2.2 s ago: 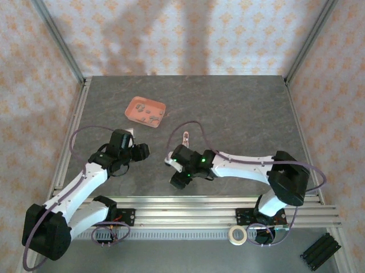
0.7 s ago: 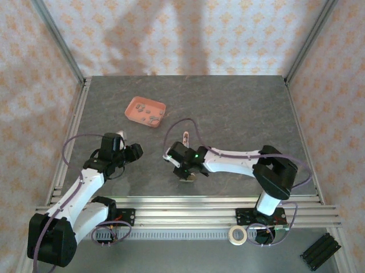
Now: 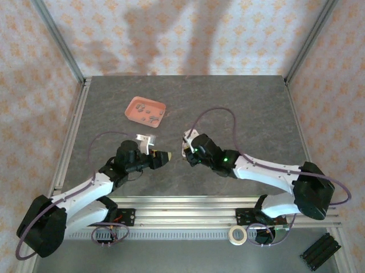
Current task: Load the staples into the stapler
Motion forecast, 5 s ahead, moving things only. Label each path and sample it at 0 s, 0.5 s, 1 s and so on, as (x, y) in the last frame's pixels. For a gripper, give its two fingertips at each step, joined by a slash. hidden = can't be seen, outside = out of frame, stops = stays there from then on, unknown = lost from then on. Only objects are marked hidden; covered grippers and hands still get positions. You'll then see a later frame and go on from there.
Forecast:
beige stapler: (188, 158) (192, 162) (192, 161) (192, 159) (193, 157) (194, 156) (196, 155) (199, 154) (199, 153) (199, 152) (194, 149)
robot's left gripper: (165, 153)/(170, 154) (177, 158)/(181, 167) (187, 163)/(188, 174) (187, 162)/(188, 173) (189, 161)/(190, 172) (191, 161)/(192, 172) (194, 166)/(194, 177) (192, 164)/(195, 175) (187, 150)/(196, 160) (194, 148)/(202, 154) (199, 146)/(203, 148)
robot's right gripper: (187, 148)/(188, 147) (190, 153)/(191, 152) (188, 153)/(189, 152) (189, 150)/(190, 149) (191, 148)/(192, 147) (192, 147)/(192, 146) (191, 144)/(192, 143) (194, 138)/(195, 137) stops

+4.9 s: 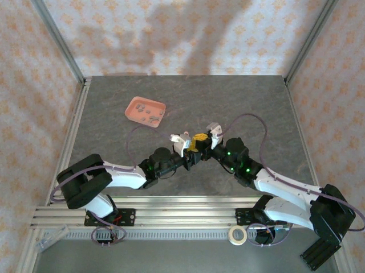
beige stapler: (197, 150) (182, 144) hidden (175, 146) stops
robot's left gripper: (199, 145)/(203, 149) (183, 144)/(186, 145) (169, 146)/(173, 146) (173, 141)/(177, 141) (175, 141)/(179, 141) (170, 139)/(179, 140) (157, 129)/(170, 129) (146, 125)/(161, 125) (148, 115)/(163, 116) (153, 112)/(167, 113) (155, 112)/(168, 113)
robot's right gripper: (195, 137)/(195, 136) (197, 134)/(207, 130) (197, 135)/(207, 135) (198, 137)/(208, 137) (198, 138)/(209, 137) (198, 138)/(208, 137) (197, 140)/(207, 139) (196, 142)/(206, 141) stops

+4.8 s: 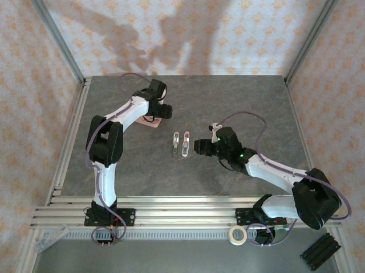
pink tray of staples: (145, 111) (146, 111) (146, 114) (146, 122) (142, 136) (140, 139) (140, 140) (140, 140) (141, 140) (146, 141) (147, 140)
robot's left gripper: (154, 113)/(167, 114) (156, 117)/(168, 118) (154, 125)/(166, 127) (148, 133)/(160, 136) (138, 151)/(150, 154) (140, 147)/(154, 149) (145, 131)/(160, 130) (149, 131)/(162, 130) (152, 134)/(163, 133) (158, 141)/(167, 141) (157, 142)/(167, 142)

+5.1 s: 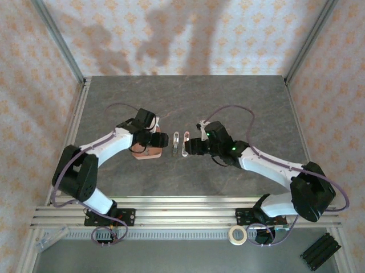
robot's left gripper: (155, 142)/(166, 142) (137, 144)/(151, 142) (128, 146)/(143, 141) (118, 146)/(131, 137) (113, 146)/(126, 136) (113, 146)/(126, 136) (113, 145)/(125, 136) (113, 145)/(126, 136) (113, 145)/(126, 136) (114, 145)/(126, 135) (119, 137)/(133, 130)
robot's right gripper: (186, 145)/(196, 143) (180, 145)/(189, 142) (167, 146)/(173, 143) (152, 142)/(157, 139) (146, 137)/(152, 135) (149, 139)/(155, 137) (148, 141)/(153, 140) (148, 141)/(153, 140) (149, 143)/(154, 142) (150, 143)/(152, 142) (156, 136)/(158, 136)

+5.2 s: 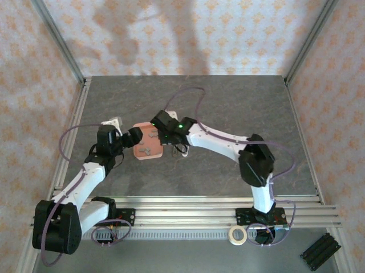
robot's left gripper: (126, 135)/(139, 130) (149, 134)/(162, 135) (154, 132)/(167, 133) (154, 131)/(168, 132) (153, 130)/(167, 131) (152, 130)/(166, 131) (152, 131)/(166, 131) (152, 130)/(166, 131) (146, 131)/(162, 131) (139, 138)/(157, 137) (135, 140)/(153, 139)
robot's right gripper: (167, 136)/(169, 136) (205, 146)/(207, 146) (216, 160)/(218, 160) (214, 162)/(216, 163) (210, 161)/(217, 162) (209, 161)/(214, 161) (212, 164)/(217, 164) (213, 165)/(215, 165) (215, 158)/(217, 158) (202, 153)/(205, 153) (193, 153)/(195, 153)

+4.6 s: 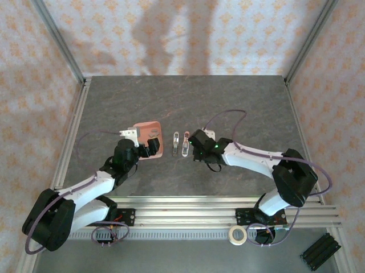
robot's left gripper: (138, 139)/(156, 138) (134, 139)/(152, 138) (129, 139)/(148, 137) stops
robot's right gripper: (200, 153)/(202, 153) (191, 151)/(193, 152) (182, 146)/(184, 147) (185, 147)/(187, 147) (186, 148)/(188, 148) (185, 147)/(187, 148) (185, 147)/(187, 147) (185, 148)/(187, 148) (184, 148)/(188, 149) (183, 141)/(190, 142) (182, 146)/(189, 147)

